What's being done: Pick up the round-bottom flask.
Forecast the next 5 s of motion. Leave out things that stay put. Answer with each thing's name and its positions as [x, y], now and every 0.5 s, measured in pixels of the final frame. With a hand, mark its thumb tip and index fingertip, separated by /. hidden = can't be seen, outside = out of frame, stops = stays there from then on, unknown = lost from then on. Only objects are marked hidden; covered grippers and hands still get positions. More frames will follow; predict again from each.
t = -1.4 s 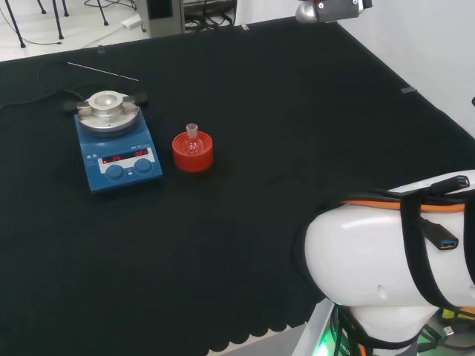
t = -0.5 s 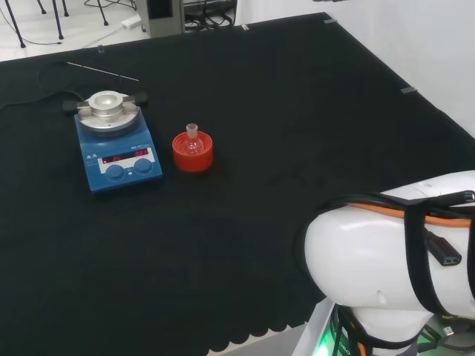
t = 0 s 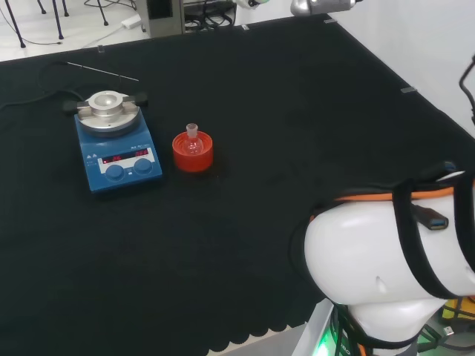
white robot hand: [235, 1]/[244, 0] [231, 9]/[240, 0] [227, 18]/[236, 0] [225, 33]/[234, 4] [223, 53]/[234, 22] [221, 68]/[232, 39] [218, 84]/[229, 57] [215, 100]/[225, 74] [213, 117]/[222, 93] [214, 130]/[221, 107] [217, 136]/[222, 111]

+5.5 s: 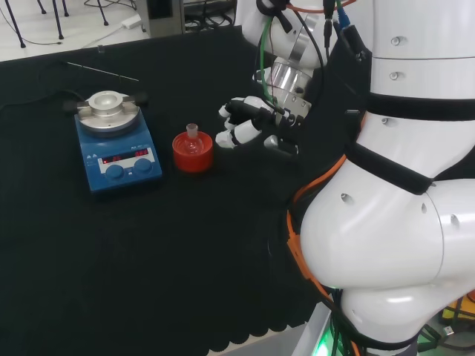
white robot hand: [218, 139]/[222, 113] [214, 145]/[217, 115] [206, 146]/[211, 117] [202, 140]/[208, 114] [198, 143]/[203, 117] [192, 148]/[199, 125] [188, 147]/[197, 128] [188, 148]/[194, 129] [189, 151]/[192, 131] [188, 148]/[192, 129] [186, 145]/[191, 126]

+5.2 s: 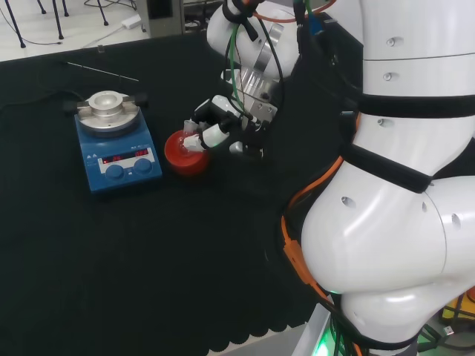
clear round-bottom flask: [188, 140] [182, 149] [180, 153] [179, 152] [175, 147] stops
white robot hand: [186, 144]/[191, 125] [189, 138]/[189, 127] [189, 138]/[187, 128] [188, 139]/[187, 125] [184, 144]/[185, 113] [181, 145]/[181, 113] [172, 146]/[177, 124] [167, 148]/[172, 126] [160, 151]/[167, 129] [151, 157]/[163, 134] [154, 156]/[162, 139]

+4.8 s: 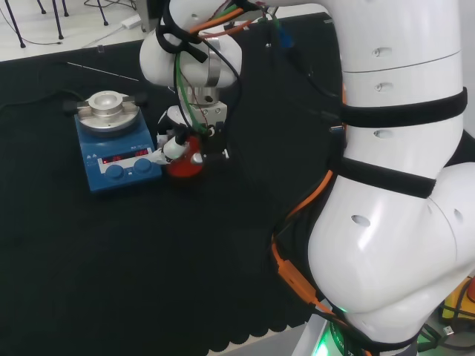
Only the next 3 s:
clear round-bottom flask: [173, 150] [177, 148] [179, 142] [180, 132] [180, 122] [179, 111] [177, 104]
white robot hand: [151, 158]/[161, 140] [159, 152]/[164, 138] [163, 142]/[169, 128] [165, 132]/[171, 118] [166, 121]/[172, 107] [165, 110]/[171, 96] [163, 103]/[168, 89]

